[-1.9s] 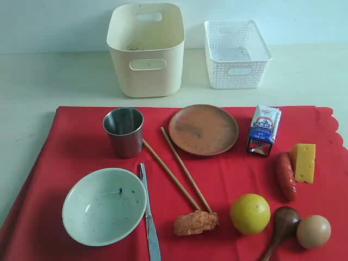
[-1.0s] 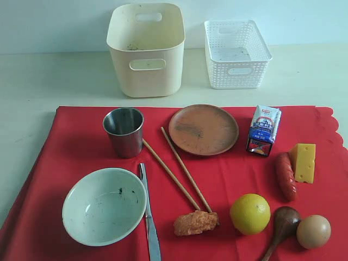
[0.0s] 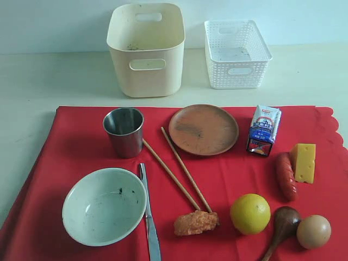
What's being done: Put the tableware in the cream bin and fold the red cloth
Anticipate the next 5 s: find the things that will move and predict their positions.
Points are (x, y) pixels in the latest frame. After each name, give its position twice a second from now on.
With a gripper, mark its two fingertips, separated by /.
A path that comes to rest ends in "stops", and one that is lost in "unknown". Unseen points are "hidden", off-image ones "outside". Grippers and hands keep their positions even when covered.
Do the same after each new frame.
red sausage: (286, 176) (286, 176) (286, 176) (286, 176) (286, 176) (288, 175) (295, 148) (292, 60) (243, 31) (230, 36) (228, 55)
black robot gripper: outside outside (337, 164)/(347, 164) (296, 186)/(320, 187) (274, 182)/(295, 183) (275, 181)/(295, 181) (284, 156)/(303, 158) (283, 74)/(299, 78) (234, 38)/(250, 42) (223, 41)/(237, 45) (221, 50)/(237, 53)

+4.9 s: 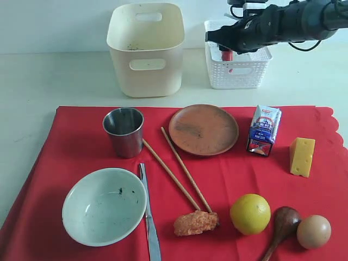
red sausage: (228, 53) (227, 63) stops
yellow cheese wedge: (302, 157) (302, 157) (302, 157) (302, 157) (302, 157) (301, 157) (299, 155) (300, 130) (281, 73) (259, 40) (240, 45)
black robot gripper: (221, 50)/(237, 53) outside outside (310, 55)/(345, 53) (309, 131)/(342, 131) (281, 150)/(317, 150) (285, 153)/(309, 155) (286, 129)/(311, 131) (269, 68)/(292, 74) (249, 34)/(270, 43) (232, 41)/(250, 47)

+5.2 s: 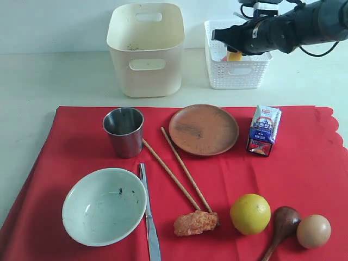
yellow cheese wedge: (234, 52) (234, 59) (233, 73) stops
black robot gripper: (227, 50)/(244, 54) (226, 45)/(246, 50) (227, 31)/(254, 37) (244, 13)/(274, 20) (267, 29)/(300, 33) (282, 46)/(317, 49) (268, 70)/(302, 74) (254, 94)/(287, 99) (251, 111)/(285, 117) (249, 128)/(286, 134) (254, 129)/(284, 132)

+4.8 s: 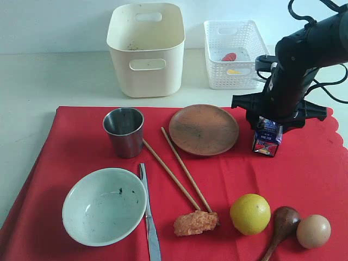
blue and white milk carton: (269, 132) (269, 132) (273, 102) (255, 47) (238, 32) (232, 33) (225, 49) (219, 57) stops
black robot gripper: (254, 129)/(284, 133) (254, 129)/(284, 132) (258, 97)/(289, 101) (245, 35)/(272, 47) (230, 20)/(253, 32) (223, 24)/(245, 34) (224, 16)/(249, 25) outside outside outside (276, 108)/(318, 97)

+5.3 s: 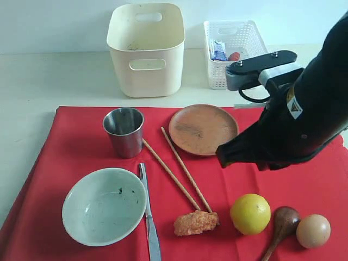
yellow lemon: (250, 214) (251, 213) (253, 212) (260, 219) (264, 229) (264, 229) (261, 232) (257, 234) (253, 174) (248, 73) (249, 29)
black robot gripper: (260, 170)/(301, 160) (246, 199)/(289, 185) (231, 229)/(277, 209) (233, 234)/(280, 213) (233, 233)/(276, 213) (246, 224)/(291, 206) (243, 233)/(287, 216) (241, 241)/(282, 226) (237, 185)/(275, 173) (231, 84)/(266, 76) (233, 35)/(263, 31)

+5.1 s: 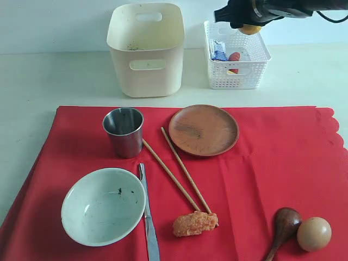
yellow lemon: (250, 23) (243, 36) (239, 47) (237, 51) (238, 60) (241, 72) (241, 72) (241, 72) hidden hidden hidden
black robot gripper: (234, 28)/(263, 24) (229, 38)/(256, 37) (226, 47)/(251, 48) (224, 50)/(250, 51) (223, 46)/(253, 49) (221, 41)/(258, 46) outside (268, 39)/(303, 24) (229, 102)/(266, 82) (191, 166)/(229, 140) (169, 203)/(207, 175)

